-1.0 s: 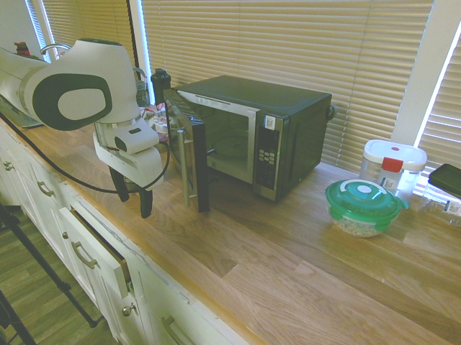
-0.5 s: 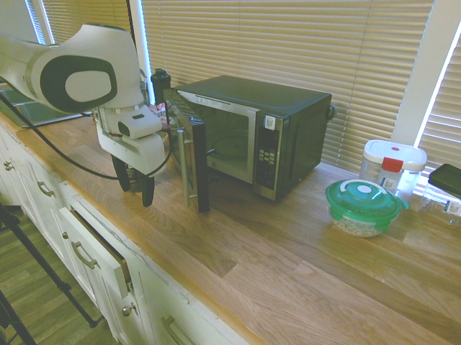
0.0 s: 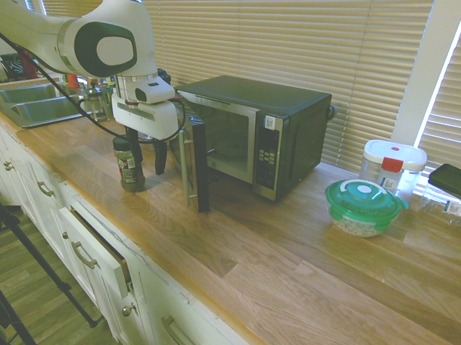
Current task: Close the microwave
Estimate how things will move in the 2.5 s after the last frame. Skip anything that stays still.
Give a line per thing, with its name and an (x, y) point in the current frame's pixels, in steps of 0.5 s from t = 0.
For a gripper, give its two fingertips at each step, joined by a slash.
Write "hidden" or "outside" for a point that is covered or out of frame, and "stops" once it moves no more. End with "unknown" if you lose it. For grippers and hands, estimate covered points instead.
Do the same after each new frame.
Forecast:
black microwave door: (187, 147) (190, 146) (202, 144) (208, 140) (211, 138) (211, 138)
robot gripper: (138, 162)/(159, 174) (152, 150)/(172, 159) (184, 140)/(205, 149) (197, 136)/(219, 145) (202, 134)/(224, 143) (197, 135)/(218, 144)

